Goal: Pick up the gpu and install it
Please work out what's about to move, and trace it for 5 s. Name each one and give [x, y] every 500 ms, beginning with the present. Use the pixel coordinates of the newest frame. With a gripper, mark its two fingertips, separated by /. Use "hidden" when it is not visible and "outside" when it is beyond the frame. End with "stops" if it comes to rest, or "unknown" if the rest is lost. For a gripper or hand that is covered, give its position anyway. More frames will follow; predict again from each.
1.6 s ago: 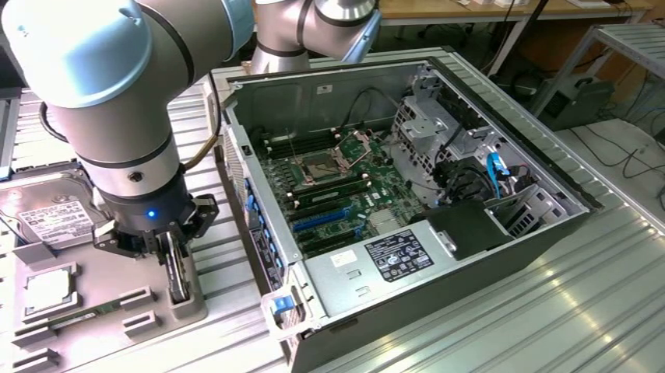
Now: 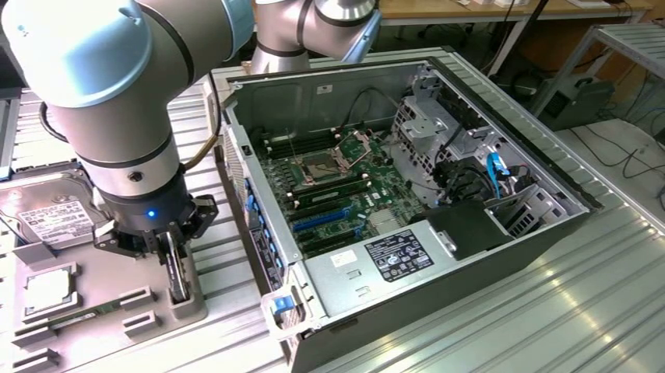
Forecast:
graphics card: [175, 262] [173, 257] [171, 252] [169, 248] [165, 241] [162, 233] [158, 224] [154, 215] [150, 206] [146, 197] [142, 187]
gripper: [182, 250]/[168, 255] [181, 249]/[167, 254] [179, 242]/[164, 247] [176, 235]/[160, 240] [173, 230]/[157, 234] [171, 222]/[154, 227] [168, 216]/[151, 220] [164, 205]/[146, 210] [160, 195]/[141, 200] [157, 186]/[137, 191] [153, 176]/[133, 180]

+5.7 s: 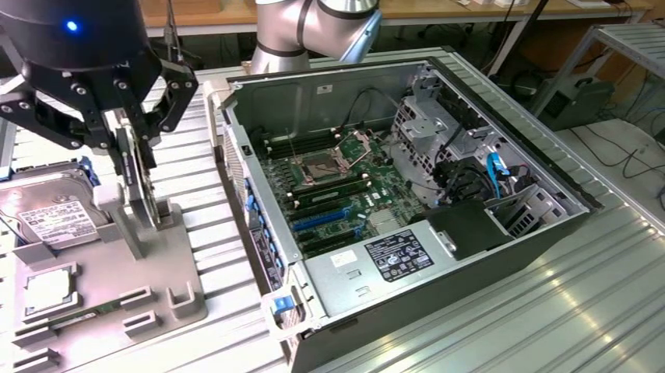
graphics card: [136, 170] [131, 156] [141, 154] [156, 151] [173, 148] [182, 146] [192, 144] [202, 143] [211, 141] [220, 139] [230, 138]
gripper: [147, 161]/[126, 165] [143, 151]/[121, 155] [152, 149]/[130, 153] [169, 145]/[148, 150] [182, 143]/[162, 148] [193, 141]/[172, 146] [201, 140]/[182, 144] [210, 138]/[191, 142] [219, 137]/[200, 141] [227, 135]/[208, 139] [234, 134]/[216, 138]

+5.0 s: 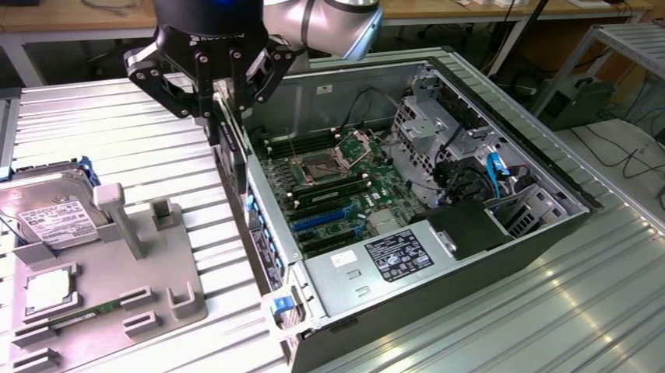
graphics card: [230, 138] [239, 136] [247, 135] [255, 134] [264, 132] [272, 130] [279, 129] [297, 125] [321, 120] [340, 117] [370, 111]
gripper: [234, 134]/[216, 138] [242, 133]/[224, 137] [248, 131]/[231, 135] [255, 130]/[238, 134] [264, 129]/[247, 133] [271, 127]/[254, 131] [278, 126]/[261, 130] [284, 125]/[268, 129] [316, 119]/[301, 123] [338, 115]/[324, 119] [365, 110]/[352, 114]

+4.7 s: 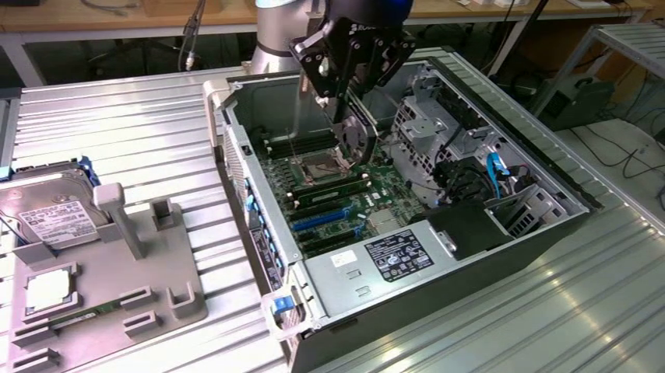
graphics card: [349, 115] [384, 108] [407, 103] [409, 103] [409, 103] [409, 103] [409, 102] stops
gripper: [347, 114]/[333, 117] [384, 107]/[372, 110] [411, 103]/[399, 106] stops

